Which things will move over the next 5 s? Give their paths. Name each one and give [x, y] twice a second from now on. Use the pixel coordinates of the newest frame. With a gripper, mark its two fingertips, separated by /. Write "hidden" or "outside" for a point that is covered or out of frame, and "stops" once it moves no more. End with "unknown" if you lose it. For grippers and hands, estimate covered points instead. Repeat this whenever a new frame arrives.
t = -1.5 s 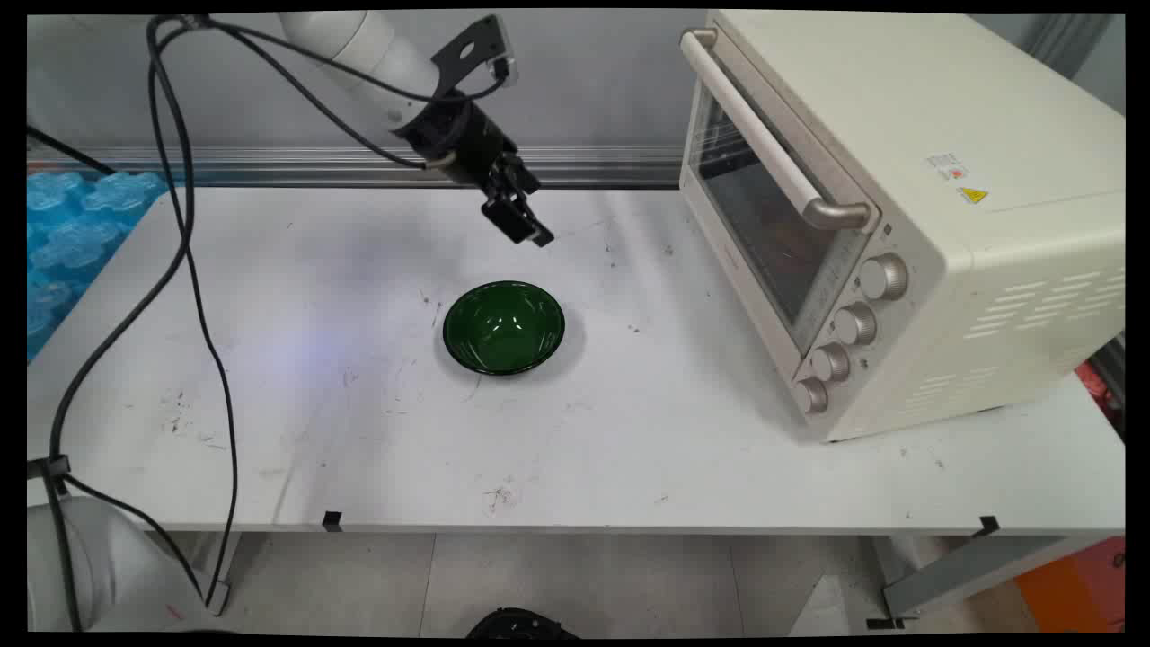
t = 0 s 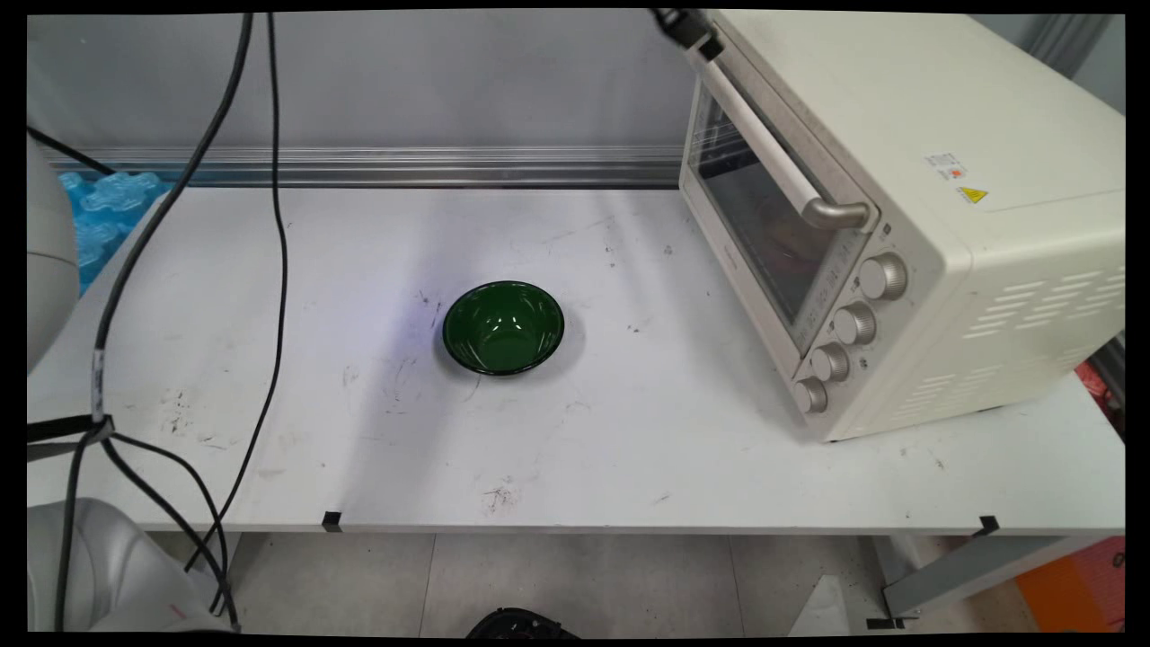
oven door with handle: [765, 194] [765, 194] [765, 194] [765, 194] [765, 194] [765, 194] [760, 195] [743, 199] [723, 208] [701, 220] [685, 231]
black robot gripper: [704, 54]/[717, 50] [737, 46]/[749, 39] [755, 53]/[767, 44] [752, 79]/[763, 72] [758, 99]/[769, 91] [764, 118]/[774, 109] [759, 138]/[771, 131] [731, 152]/[742, 143] [693, 168]/[706, 159] [651, 189]/[664, 181] [621, 214]/[638, 207]

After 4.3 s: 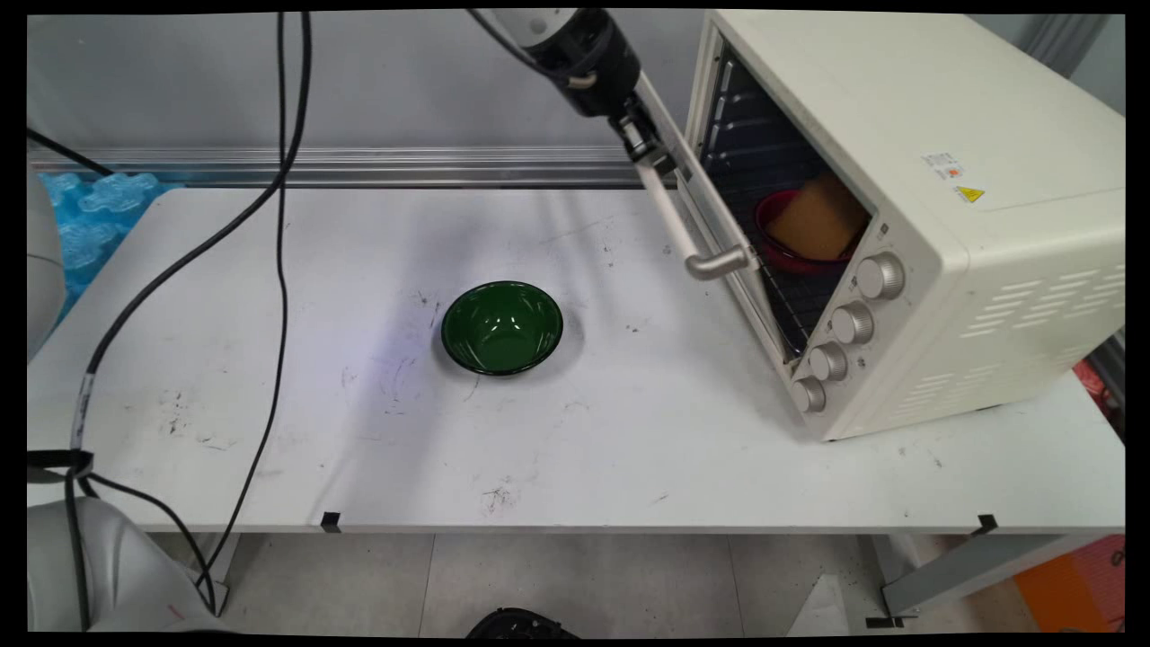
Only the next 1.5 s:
oven door with handle: [706, 216] [689, 227] [678, 237] [667, 248]
black robot gripper: [663, 182]/[676, 173] [626, 205]/[642, 198] [614, 234]/[632, 227] [598, 262]/[618, 255]

